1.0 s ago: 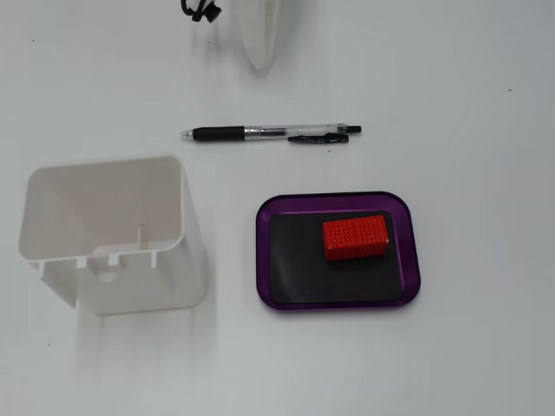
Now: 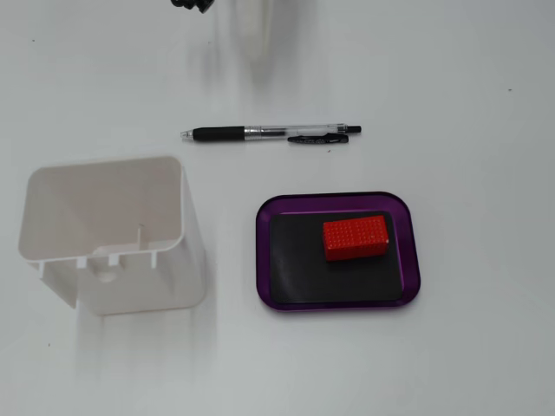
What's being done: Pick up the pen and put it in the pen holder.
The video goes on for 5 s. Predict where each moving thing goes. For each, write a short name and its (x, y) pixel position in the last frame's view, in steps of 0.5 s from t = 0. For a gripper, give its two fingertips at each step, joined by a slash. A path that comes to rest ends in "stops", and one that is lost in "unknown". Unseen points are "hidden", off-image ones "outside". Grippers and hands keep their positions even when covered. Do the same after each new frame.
black and clear pen: (271, 133) (271, 133) (271, 133) (271, 133) (271, 133) (271, 124) (272, 111) (268, 50) (280, 31) (168, 176) (148, 235)
white robot gripper: (254, 60)/(258, 59) (271, 105)/(273, 90) (281, 133)/(281, 109) (279, 138)/(278, 108) (277, 142)/(276, 107) (276, 136)/(275, 106) (277, 121)/(276, 104) (268, 57)/(270, 51) (255, 40)/(262, 39) (143, 181)/(172, 174) (129, 241)/(161, 230)

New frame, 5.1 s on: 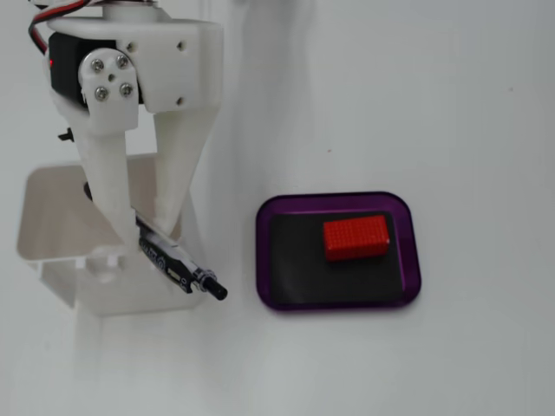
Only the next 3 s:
black and clear pen: (151, 241) (145, 243) (139, 246) stops
white robot gripper: (133, 247)/(164, 236) (135, 165)/(169, 156) (138, 82)/(173, 75) outside outside outside (248, 69)/(253, 66)

